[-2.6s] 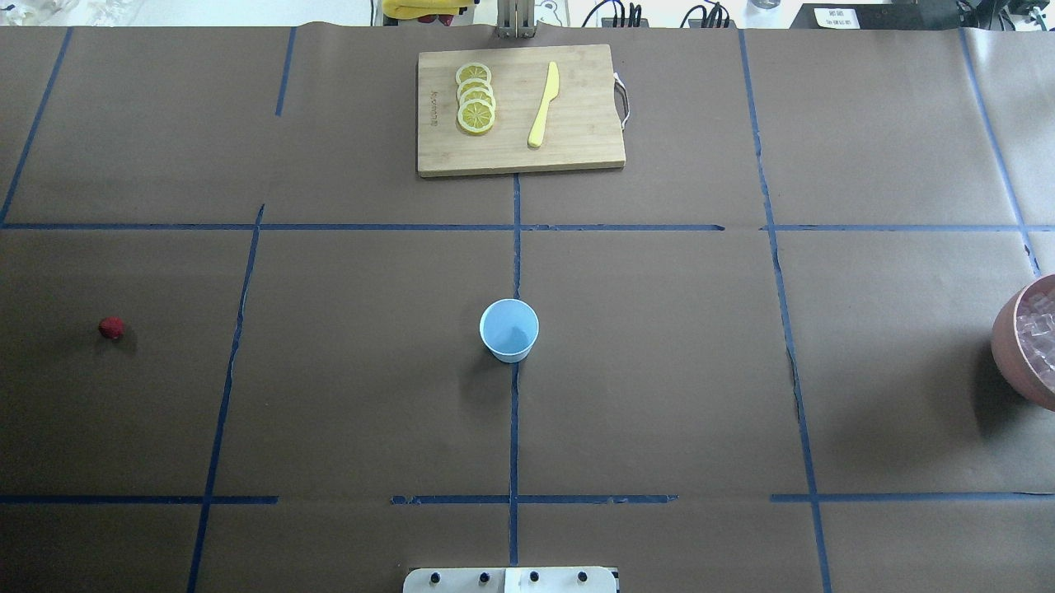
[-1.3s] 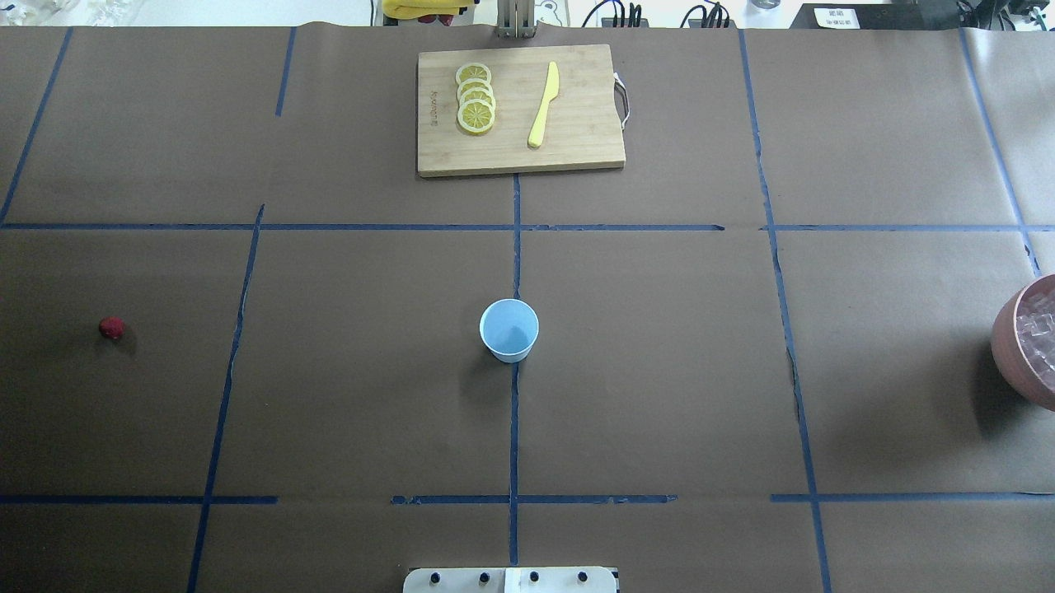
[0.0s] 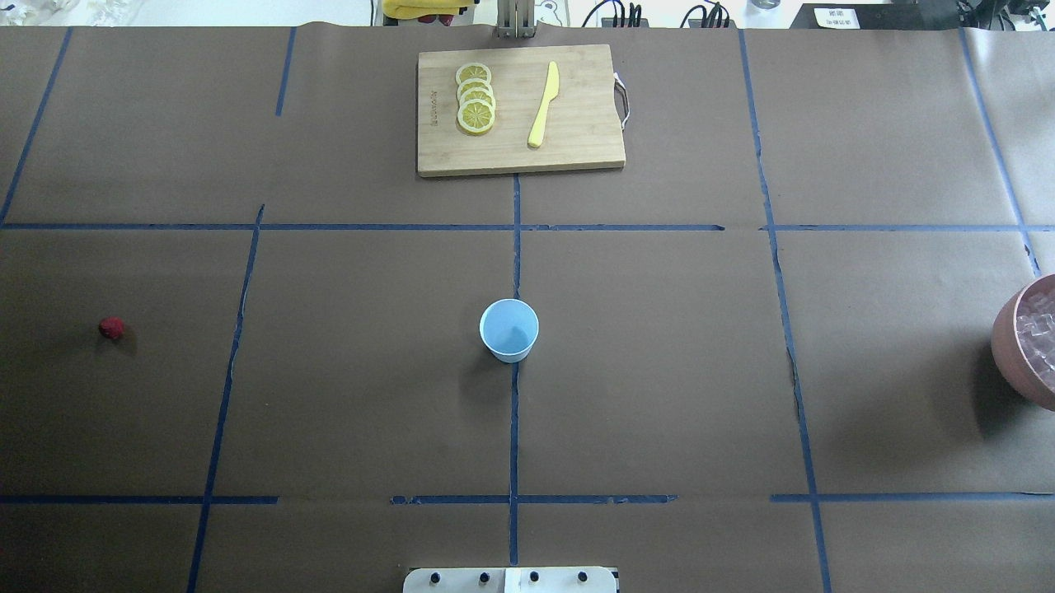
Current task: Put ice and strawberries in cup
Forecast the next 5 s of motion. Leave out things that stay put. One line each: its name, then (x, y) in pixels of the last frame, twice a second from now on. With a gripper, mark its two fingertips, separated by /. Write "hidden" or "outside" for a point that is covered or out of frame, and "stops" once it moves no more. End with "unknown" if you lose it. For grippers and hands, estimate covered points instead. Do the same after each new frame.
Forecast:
clear ice cube: hidden hidden hidden (924, 241) (770, 262) (616, 283) (521, 303) (510, 317) (511, 323) (512, 334) (511, 336)
robot's right gripper: outside outside outside (887, 222)/(901, 218) (683, 253)/(700, 251) (546, 285)/(563, 284) (508, 304)/(524, 303) (501, 319)/(517, 318) (499, 324)/(521, 322) (476, 322)/(539, 317) (494, 290)/(563, 288)

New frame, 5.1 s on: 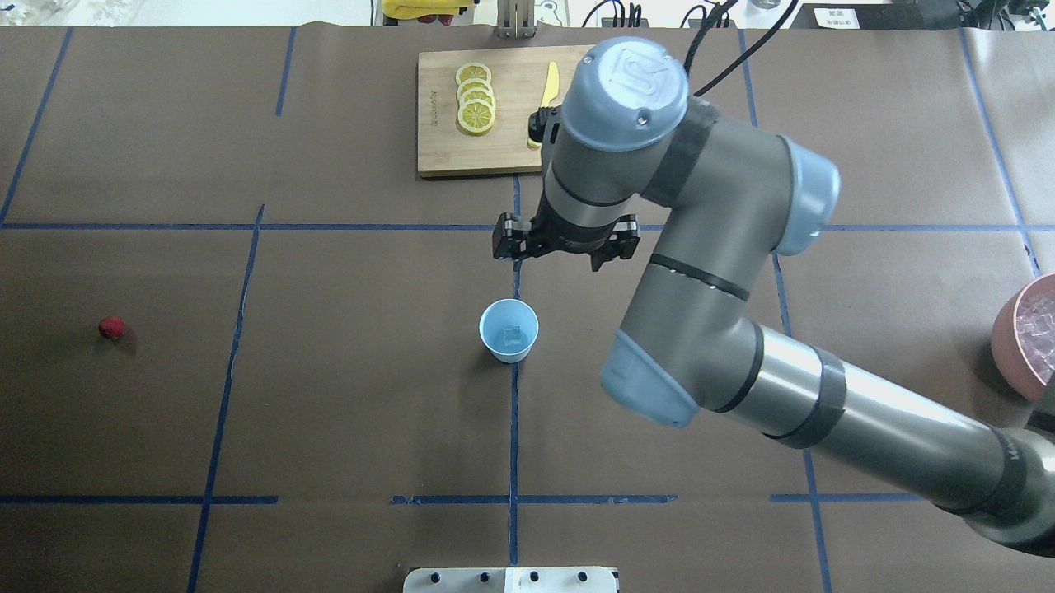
robot's right gripper: (521, 265)/(592, 265) (672, 207)/(743, 201) (863, 235)/(929, 216) (1012, 288)/outside outside outside outside outside outside outside outside

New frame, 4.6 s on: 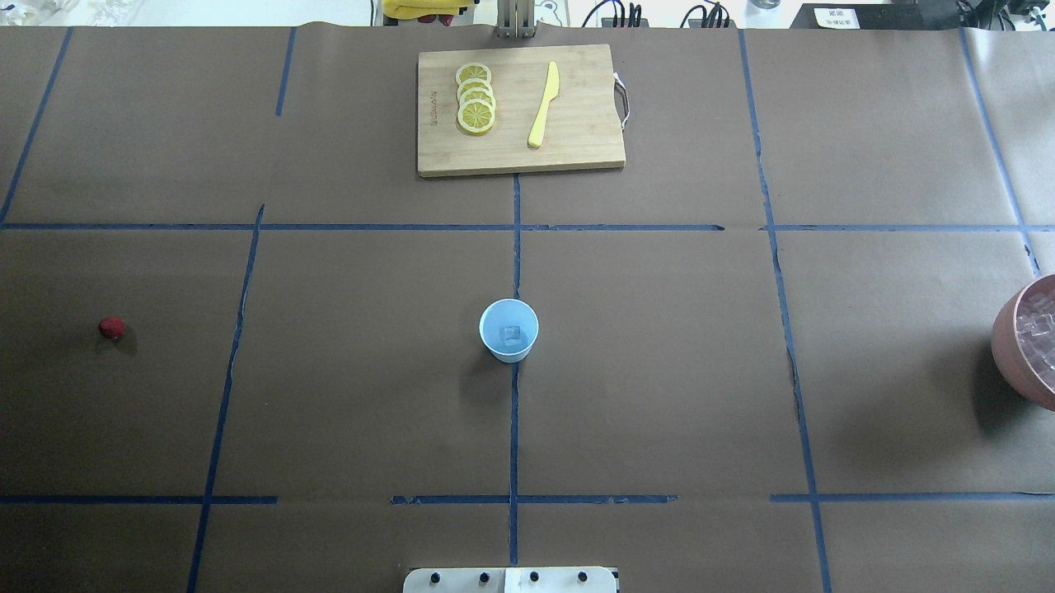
clear ice cube: hidden hidden hidden (993, 204) (781, 254) (569, 304) (545, 315) (522, 325) (506, 335) (509, 343) (509, 344)
robot's right gripper: outside outside outside (1006, 195)/(1022, 188) (735, 231)/(752, 228) (561, 303)/(579, 302) (511, 332)/(528, 330) (500, 330)/(516, 328) (480, 330)/(530, 325) (526, 313)/(601, 306) (725, 280)/(807, 260)

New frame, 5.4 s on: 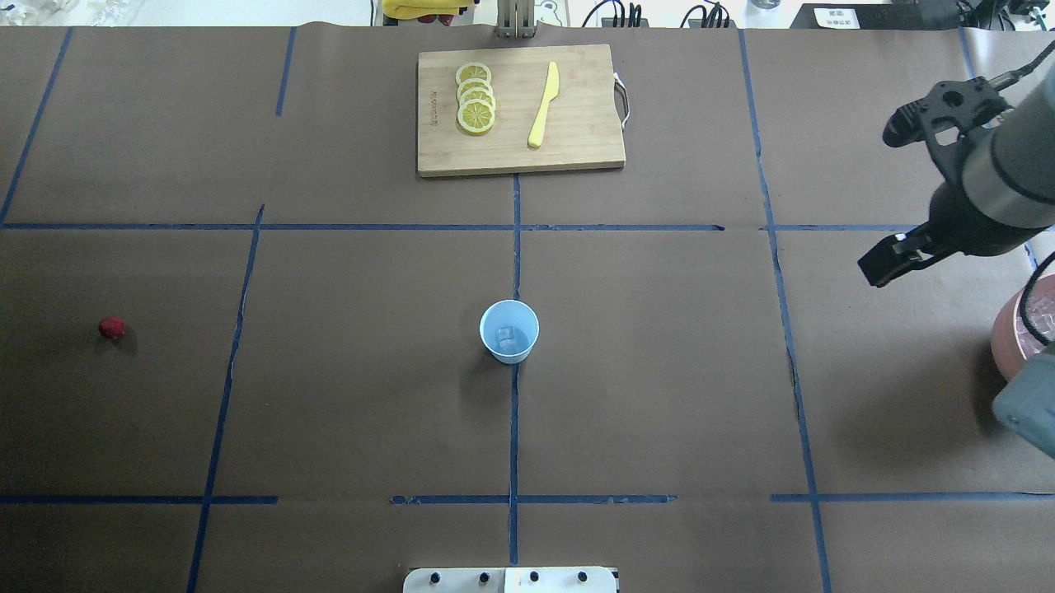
robot's right gripper: (877, 279)/(957, 249) (1024, 321)/outside outside outside outside outside outside outside outside outside outside

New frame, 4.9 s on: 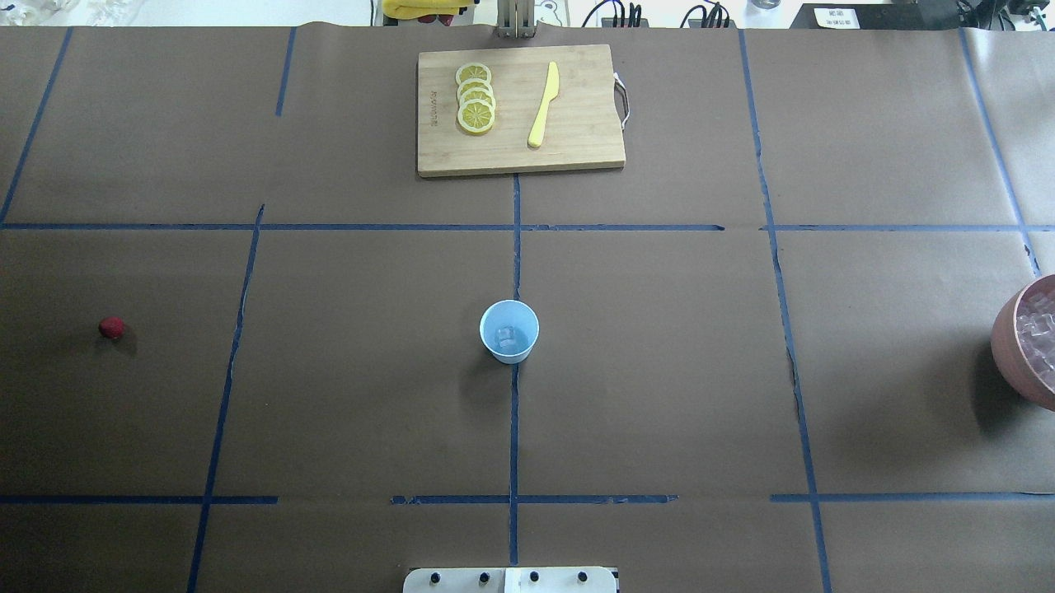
clear ice cube: hidden hidden (1008, 248) (770, 240) (592, 271) (515, 313) (508, 326) (512, 330) stops
robot's left gripper: outside outside outside outside outside outside outside outside outside outside/(6, 251) (50, 297)/(115, 291)
robot's right gripper: outside outside (1013, 248)/(1028, 241) (755, 223)/(771, 222) (563, 274)/(580, 275) (503, 312)/(520, 313) (500, 320)/(515, 320) (485, 319)/(527, 320) (486, 285)/(557, 289) (611, 226)/(686, 223) (774, 198)/(848, 186)

